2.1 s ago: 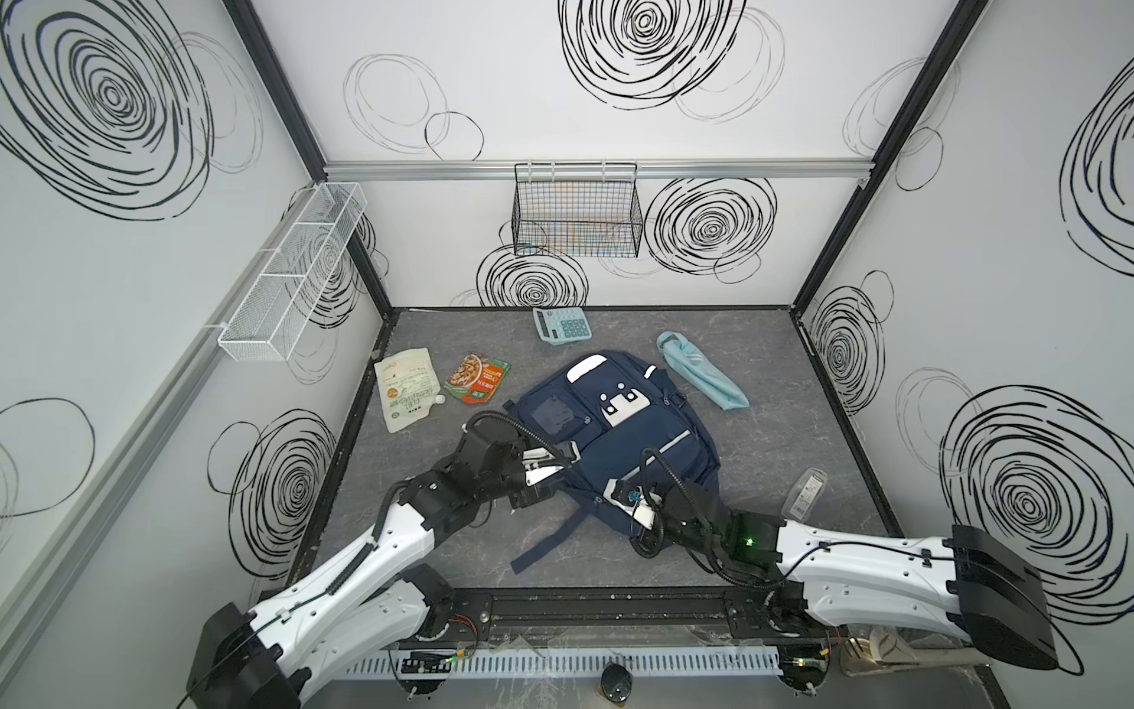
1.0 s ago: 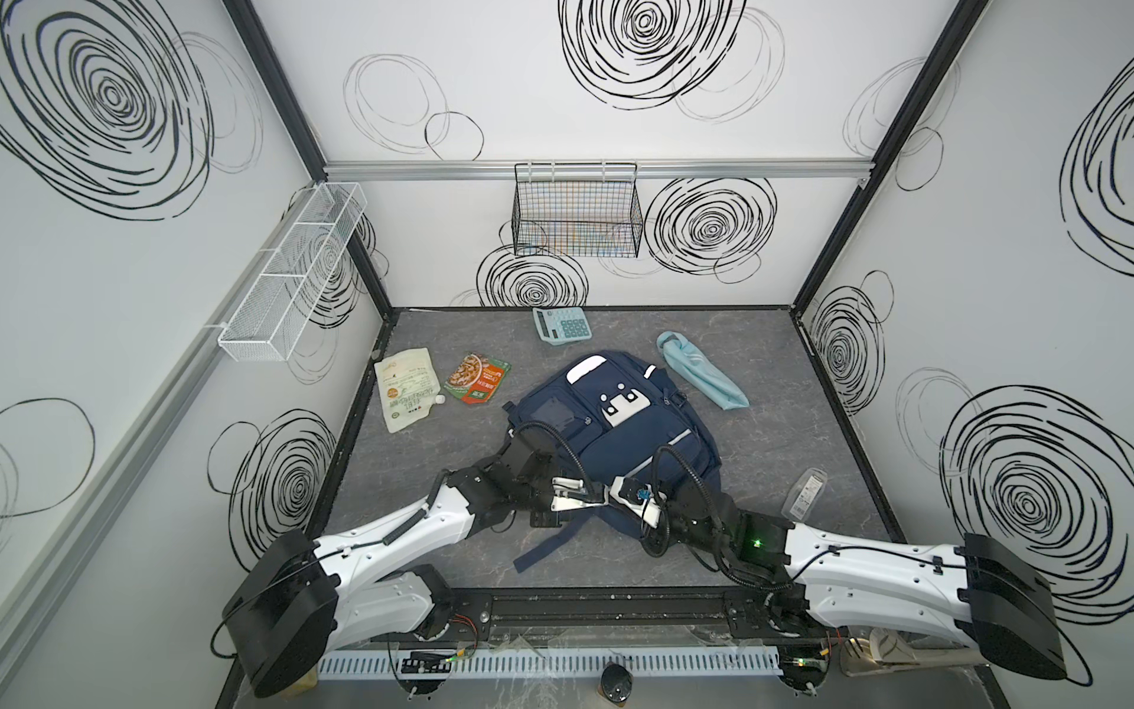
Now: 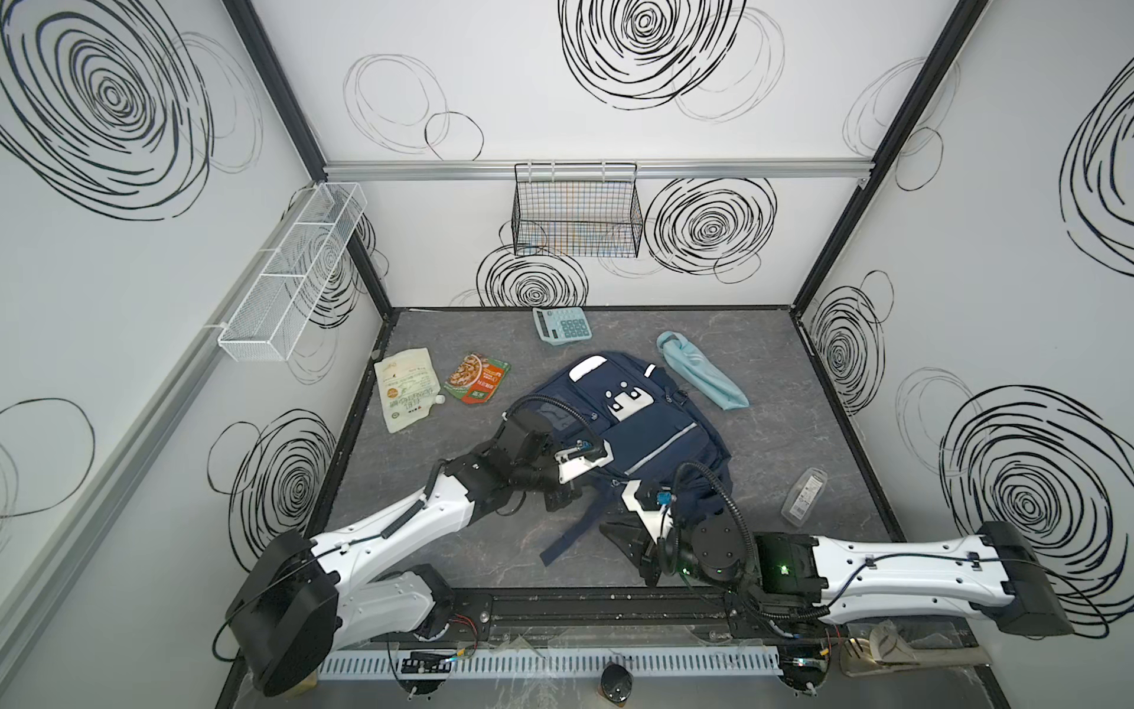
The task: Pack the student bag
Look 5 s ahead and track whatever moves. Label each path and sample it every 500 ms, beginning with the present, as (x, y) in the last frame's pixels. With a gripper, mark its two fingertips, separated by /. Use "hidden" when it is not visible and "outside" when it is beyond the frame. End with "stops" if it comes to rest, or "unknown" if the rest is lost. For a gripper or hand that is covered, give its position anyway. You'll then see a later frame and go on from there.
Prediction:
navy blue backpack: (624, 436) (626, 436) (626, 436) (627, 436) (626, 435) (619, 432) (606, 432) (597, 439) (591, 444) (590, 443) (583, 439)
left gripper: (606, 477)/(608, 482) (612, 481)/(614, 486) (613, 481)/(615, 487) (613, 480)/(615, 486) (614, 480)/(615, 485) (609, 481)/(611, 486) (589, 488)/(591, 494) (580, 500)/(582, 505) (601, 512)/(601, 518) (600, 506)/(600, 512) (578, 499)/(580, 504)
right gripper: (599, 528)/(610, 518) (609, 504)/(619, 496) (614, 501)/(622, 493) (620, 506)/(627, 498) (620, 501)/(627, 493) (625, 492)/(630, 486) (644, 494)/(648, 489) (631, 505)/(635, 500) (617, 521)/(620, 515) (615, 512)/(618, 507) (629, 492)/(633, 487)

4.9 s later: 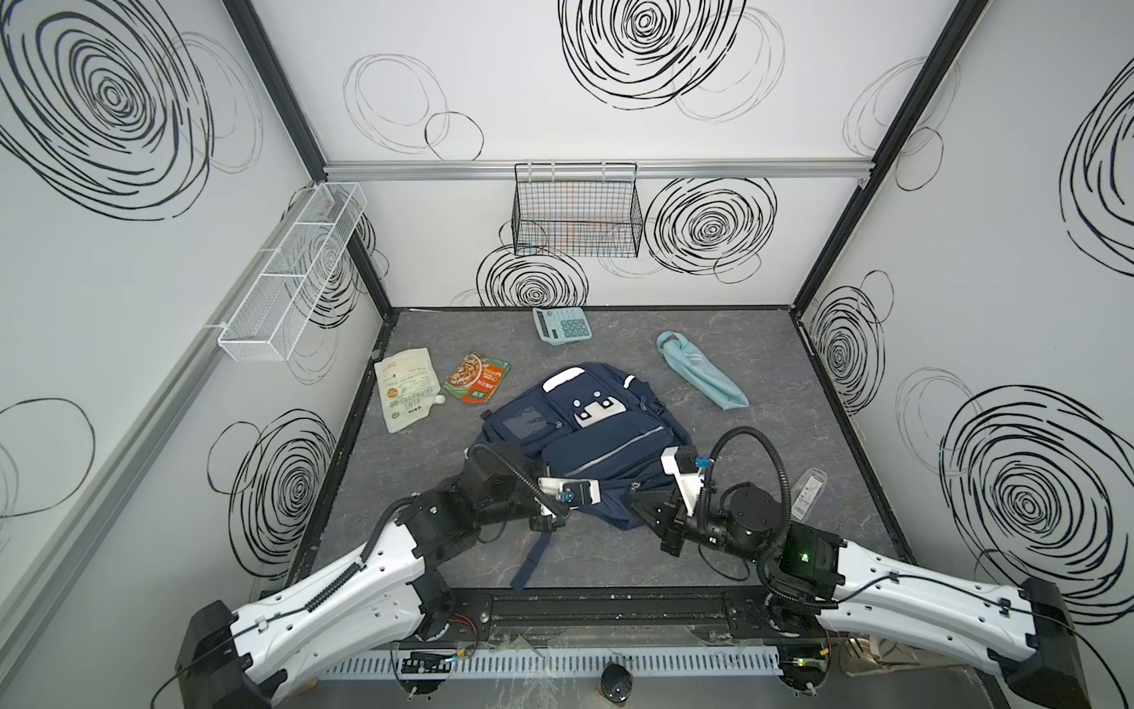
navy blue backpack: (587, 441) (573, 433) (568, 426) (565, 431) (566, 431) (567, 432) (567, 435) (563, 435) (552, 427) stops
left gripper: (587, 502)/(588, 507) (558, 490)/(560, 495) (563, 477)/(565, 482) (597, 498)/(599, 504) (596, 500)/(597, 506) (597, 501)/(598, 507) (593, 501)/(595, 506) (576, 500)/(578, 506) (554, 501)/(555, 507) (546, 509)/(548, 514) (547, 510)/(549, 516)
right gripper: (624, 500)/(627, 495) (640, 475)/(643, 470) (628, 476)/(631, 471) (620, 484)/(623, 478) (618, 482)/(622, 477) (622, 482)/(626, 477) (630, 479)/(634, 473) (635, 471)/(638, 466) (624, 466)/(626, 460) (599, 481)/(601, 475) (598, 493)/(600, 484)

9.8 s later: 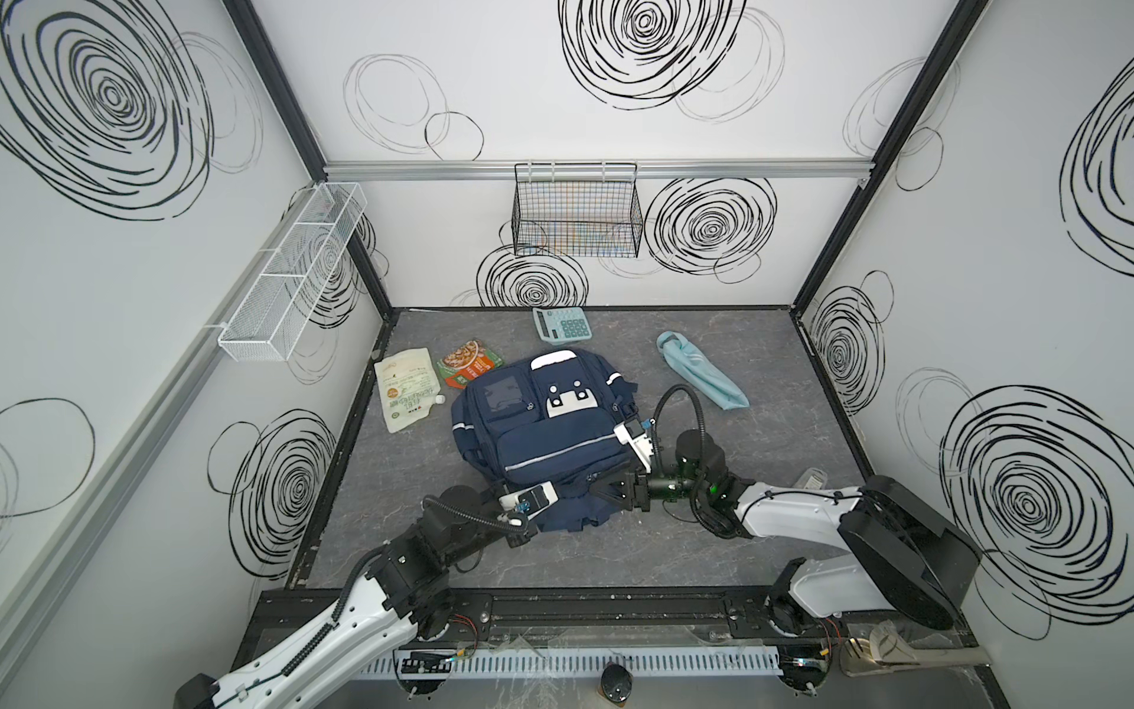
left gripper: (549, 510)/(551, 516) (551, 512)/(553, 517) (551, 512)/(553, 518) (552, 514)/(554, 519) (552, 515)/(554, 520) (553, 517)/(555, 522) (567, 520)/(569, 527) (585, 523)/(586, 531) (594, 513)/(596, 522) (596, 500)/(600, 508) (586, 483)/(588, 489)
right gripper: (590, 487)/(590, 479) (592, 484)/(593, 475) (588, 487)/(590, 479) (589, 490)/(591, 482) (590, 493)/(591, 485) (590, 500)/(592, 493) (591, 513)/(593, 506) (600, 516)/(602, 509) (606, 517)/(607, 508) (610, 518)/(611, 504) (608, 516)/(614, 490)

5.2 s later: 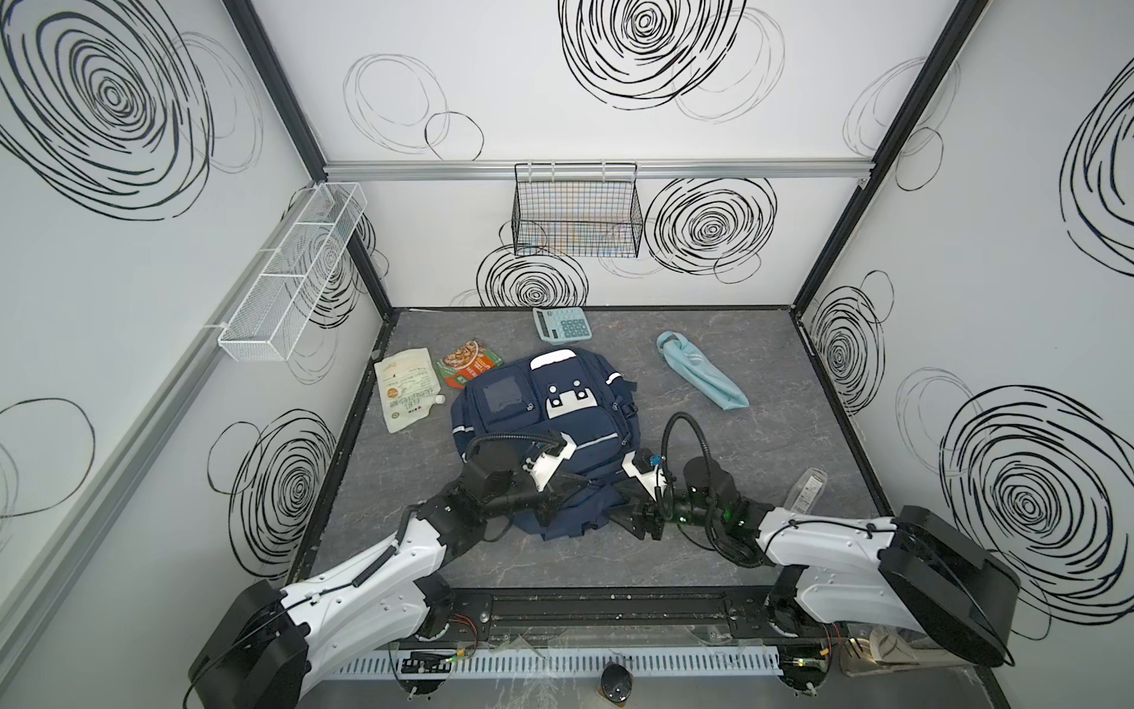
right gripper: (604, 514)/(613, 487) (604, 484)/(606, 466) (595, 493)/(599, 477) (599, 493)/(600, 479) (602, 493)/(602, 482) (592, 498)/(592, 489) (593, 493)/(593, 486) (590, 494)/(590, 487) (590, 485)/(590, 478) stops

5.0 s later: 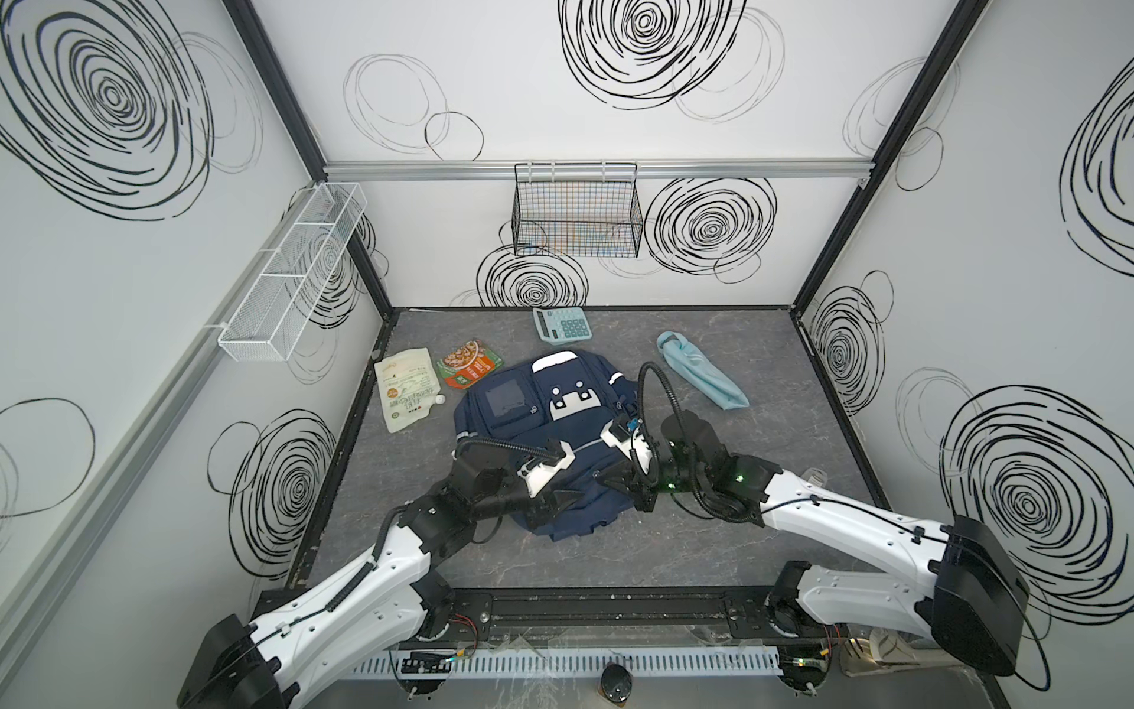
navy blue backpack: (549, 436) (548, 436) (550, 439) (557, 455) (558, 458) (576, 455) (588, 452) stops
left gripper: (581, 493)/(583, 498) (575, 493)/(577, 500) (558, 497)/(560, 504) (582, 507)/(582, 515) (607, 502)/(608, 510) (594, 507)/(594, 517) (594, 508)/(590, 519) (609, 508)/(603, 518) (624, 507)/(617, 518) (626, 504)/(619, 515) (618, 495)/(611, 505)
right gripper: (595, 479)/(597, 473) (593, 483)/(595, 477) (633, 463)/(635, 458) (632, 476)/(633, 471) (633, 473)/(635, 468) (665, 451)/(666, 446) (677, 433)/(679, 428) (670, 436)/(672, 430) stops

